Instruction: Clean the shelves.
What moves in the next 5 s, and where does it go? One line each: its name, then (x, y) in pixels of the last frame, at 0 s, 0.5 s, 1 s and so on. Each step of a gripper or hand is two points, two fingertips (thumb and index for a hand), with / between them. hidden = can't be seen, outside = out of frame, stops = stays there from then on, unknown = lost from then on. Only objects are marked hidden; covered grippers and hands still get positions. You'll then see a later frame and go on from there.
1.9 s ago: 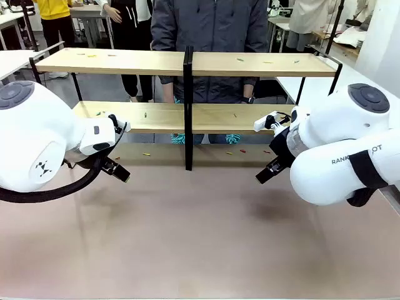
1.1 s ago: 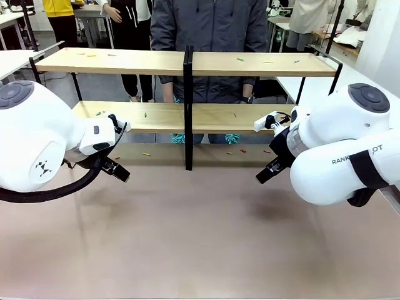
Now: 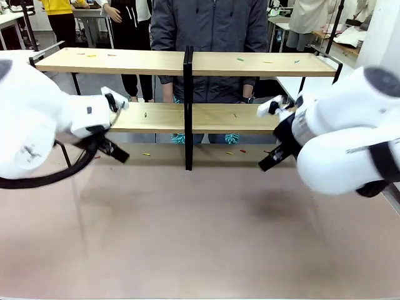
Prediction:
turquoise microfiber duster: (231, 128) (230, 127) (219, 107) (212, 59) (214, 12) (225, 5) (233, 2) (245, 6) (255, 14) (254, 20) (254, 21)
hand on the right: (238, 118)/(241, 127) (236, 116)/(238, 126) (225, 95)/(227, 109) (216, 47)/(212, 60) (214, 1)/(206, 8) (229, 0)/(222, 4) (238, 0)/(231, 2) (236, 7)/(236, 13) (233, 16)/(242, 25) (232, 21)/(244, 29) (233, 21)/(245, 30)
robot's left gripper: (132, 160)/(110, 143) (63, 81)/(33, 56) outside outside (31, 42)/outside (60, 58)/(23, 42) (65, 58)/(30, 43) stops
robot's right gripper: (283, 150)/(261, 165) (352, 72)/(321, 98) (360, 62)/(327, 88) (351, 63)/(319, 89) (351, 60)/(319, 87) (350, 61)/(319, 88) (349, 62)/(318, 88) (350, 62)/(318, 87) (346, 70)/(308, 89) (341, 78)/(302, 92) (347, 73)/(305, 79)

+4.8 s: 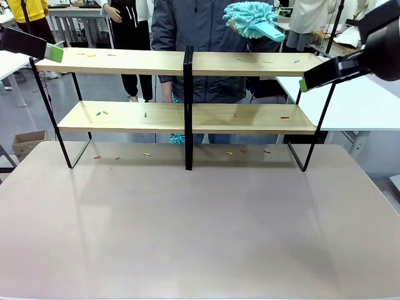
turquoise microfiber duster: (253, 21) (256, 21) (259, 20) (258, 19) (257, 17) (258, 17) (259, 16) (260, 15) (263, 16) (265, 15) (270, 16)
turquoise microfiber duster: (177, 122) (177, 122) (177, 122) (177, 122) (177, 122) (177, 122) (177, 122) (177, 122) (177, 122) (179, 122) (186, 124)
hand on the left: (173, 116)/(169, 124) (173, 116)/(169, 124) (173, 116)/(169, 124) (173, 116)/(169, 124) (173, 116)/(169, 124) (173, 116)/(169, 124) (173, 116)/(169, 124) (173, 116)/(169, 124) (174, 116)/(169, 124) (175, 116)/(171, 124) (182, 118)/(178, 127)
hand on the right: (232, 22)/(244, 30) (235, 20)/(247, 29) (237, 19)/(249, 29) (237, 18)/(249, 28) (237, 17)/(248, 27) (238, 17)/(249, 26) (238, 16)/(250, 25) (240, 15)/(252, 25) (242, 16)/(254, 25) (244, 16)/(256, 26) (244, 34)/(265, 36)
robot's right gripper: (343, 79)/(302, 87) (353, 64)/(310, 69) (353, 63)/(309, 67) (353, 63)/(310, 67) (351, 65)/(311, 64) (362, 50)/(341, 23) (304, 48)/(294, 11) (272, 42)/(264, 7) (277, 35)/(272, 11) (275, 34)/(272, 18) (274, 29)/(273, 24)

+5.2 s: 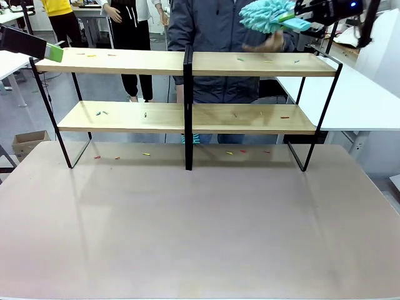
turquoise microfiber duster: (273, 16) hidden hidden hidden hidden hidden hidden (364, 182) (353, 186) (290, 194) (248, 184)
turquoise microfiber duster: (190, 125) (192, 127) hidden hidden hidden (233, 90) (239, 51) (234, 27) (222, 38) (246, 41) (271, 41)
hand on the left: (186, 120)/(182, 129) (187, 129)/(182, 140) (185, 131)/(181, 141) (184, 134)/(179, 142) (195, 116)/(190, 127) (214, 86)/(209, 102) (214, 53)/(209, 66) (211, 26)/(206, 39) (214, 21)/(208, 35) (235, 24)/(229, 38) (254, 26)/(248, 40)
hand on the right: (244, 46)/(270, 43) (260, 116)/(263, 126) (255, 124)/(259, 133) (249, 133)/(255, 140) (241, 123)/(248, 127) (230, 99)/(241, 100) (246, 109)/(252, 116) (256, 115)/(258, 126) (254, 115)/(256, 125) (255, 116)/(258, 126) (257, 116)/(260, 126)
robot's right gripper: (279, 29)/(278, 24) outside outside outside outside outside outside outside outside (333, 217)/(331, 220) (278, 210)/(274, 212)

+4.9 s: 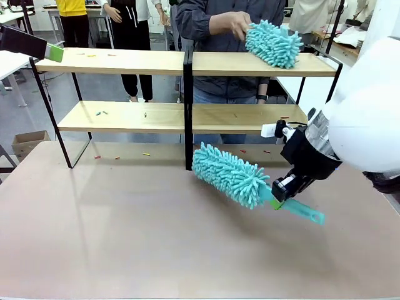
turquoise microfiber duster: (249, 184) (245, 181) (242, 177) (244, 172) (251, 169) (260, 167) (269, 166) (229, 181) (341, 179) (358, 137) (372, 103)
turquoise microfiber duster: (267, 41) (284, 42) (300, 44) (307, 44) (299, 38) (288, 29) (277, 21) (272, 26) (251, 94) hidden hidden
blue paper scrap: (297, 61) hidden hidden hidden hidden hidden hidden hidden hidden hidden (321, 162)
hand on the left: (251, 26)/(245, 40) (267, 26)/(262, 41) (282, 27)/(277, 42) (287, 27)/(282, 42) (277, 30)/(273, 44) (263, 34)/(259, 47) (249, 39)/(246, 50) (244, 43)/(241, 52) (227, 88)/(219, 95) (203, 112)/(197, 121) (183, 132)/(179, 141)
hand on the right: (257, 116)/(259, 126) (258, 116)/(261, 126) (261, 116)/(264, 127) (263, 116)/(265, 127) (263, 116)/(265, 127) (262, 116)/(265, 126) (262, 116)/(264, 126) (262, 116)/(264, 126) (264, 103)/(266, 114) (258, 120)/(260, 129) (254, 133)/(255, 141)
robot's right gripper: (277, 209)/(274, 210) (273, 207)/(269, 208) (261, 202)/(257, 202) (258, 197)/(254, 197) (283, 191)/(279, 190) (293, 177)/(290, 175) (266, 191)/(263, 190) (237, 203)/(233, 202) (391, 210)/(389, 210) outside outside

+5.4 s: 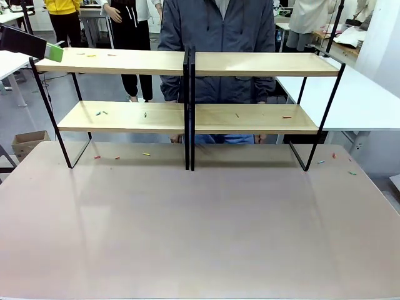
turquoise microfiber duster: hidden hidden hidden hidden (364, 45) (350, 109) (348, 132) (313, 133) (214, 144) (200, 146) (162, 134)
turquoise microfiber duster: hidden (194, 128) (217, 80) (231, 91) (277, 95) hidden hidden hidden hidden hidden (171, 45)
hand on the left: (181, 134)/(177, 142) (186, 106)/(181, 116) (195, 47)/(193, 59) (229, 55)/(223, 65) (258, 71)/(259, 84) outside (186, 92)/(183, 103) outside outside (172, 98)/(167, 106) (160, 34)/(154, 44)
hand on the right: (256, 134)/(259, 142) (258, 129)/(254, 138) (264, 115)/(266, 126) (268, 117)/(270, 127) outside outside outside outside (252, 132)/(254, 140) (251, 131)/(248, 138) outside
robot's right gripper: outside outside outside outside outside outside outside outside (253, 172)/(250, 177) (239, 161)/(236, 165) (188, 158)/(183, 160)

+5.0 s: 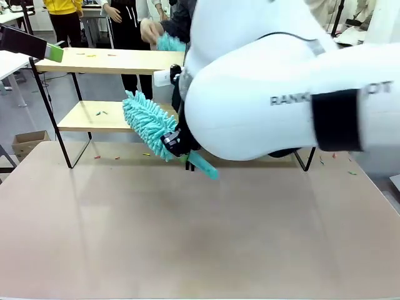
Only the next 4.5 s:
turquoise microfiber duster: (162, 134) (159, 138) (166, 126) (165, 125) (164, 125) (159, 120) (140, 118) (121, 122) (126, 125) (141, 137)
turquoise microfiber duster: (171, 45) (162, 17) (139, 31) (104, 27) (60, 40) (76, 23) hidden hidden hidden hidden
yellow paper scrap: (91, 56) (91, 56) (91, 56) hidden hidden (68, 194) stops
hand on the left: (160, 34)/(154, 44) (152, 15)/(149, 26) (141, 8)/(129, 15) (112, 4)/(99, 6) (77, 11)/(65, 11) (81, 14)/(70, 14) outside outside (180, 133)/(176, 142) (180, 126)/(175, 135)
hand on the right: outside outside outside outside outside (245, 132)/(242, 139) (244, 132)/(241, 139) (246, 134)/(245, 141) (249, 135)/(252, 143) (250, 133)/(250, 141)
robot's right gripper: (188, 158)/(183, 160) (179, 160)/(175, 161) (179, 146)/(174, 146) (173, 148)/(169, 148) (174, 149)/(169, 149) (167, 143)/(163, 143) (145, 142)/(140, 142) (123, 145)/(119, 145) (146, 138)/(142, 139) (177, 149)/(174, 150)

